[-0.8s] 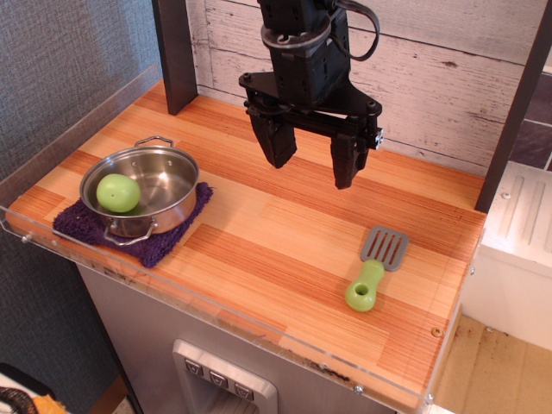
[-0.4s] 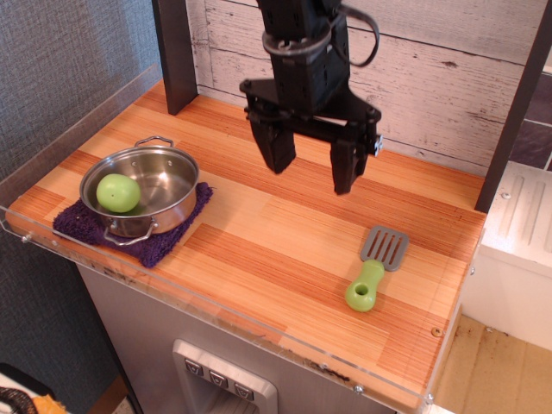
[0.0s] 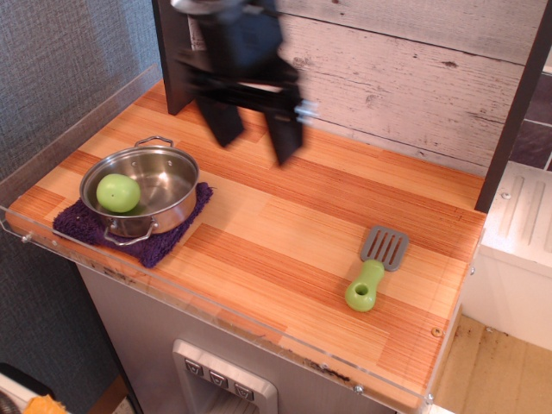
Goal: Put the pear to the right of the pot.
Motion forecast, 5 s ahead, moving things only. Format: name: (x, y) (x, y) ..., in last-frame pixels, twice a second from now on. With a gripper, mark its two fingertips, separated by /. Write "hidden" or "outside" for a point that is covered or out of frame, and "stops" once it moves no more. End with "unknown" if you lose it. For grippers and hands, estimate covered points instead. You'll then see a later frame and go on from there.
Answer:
green pear: (119, 192) (119, 192) (119, 192) (119, 192) (119, 192) (119, 192) (131, 192) (143, 183) (169, 138) (248, 107) (268, 176)
black robot gripper: (224, 146)/(282, 165) (130, 135)/(178, 157) (78, 165)/(130, 189) (57, 175)/(116, 186) (60, 173)/(122, 177) (93, 171)/(154, 179) (103, 196)/(162, 202) (114, 201)/(168, 206) (145, 160)/(193, 167) (222, 133)/(271, 140) (242, 201)/(292, 210)

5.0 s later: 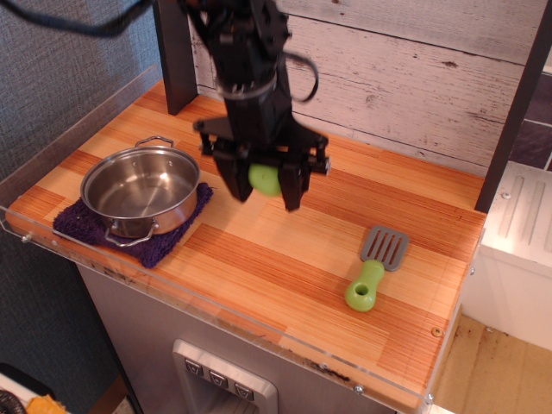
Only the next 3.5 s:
green pear: (268, 176) (273, 221) (277, 258) (260, 267) (273, 270) (267, 264) (266, 259) (274, 256)
black robot gripper: (242, 201)/(292, 210) (246, 243)/(294, 255) (248, 276)/(295, 294) (231, 282)/(279, 301) (239, 272)/(298, 299) (239, 216)/(305, 238) (237, 181)/(306, 201) (230, 176)/(297, 197)

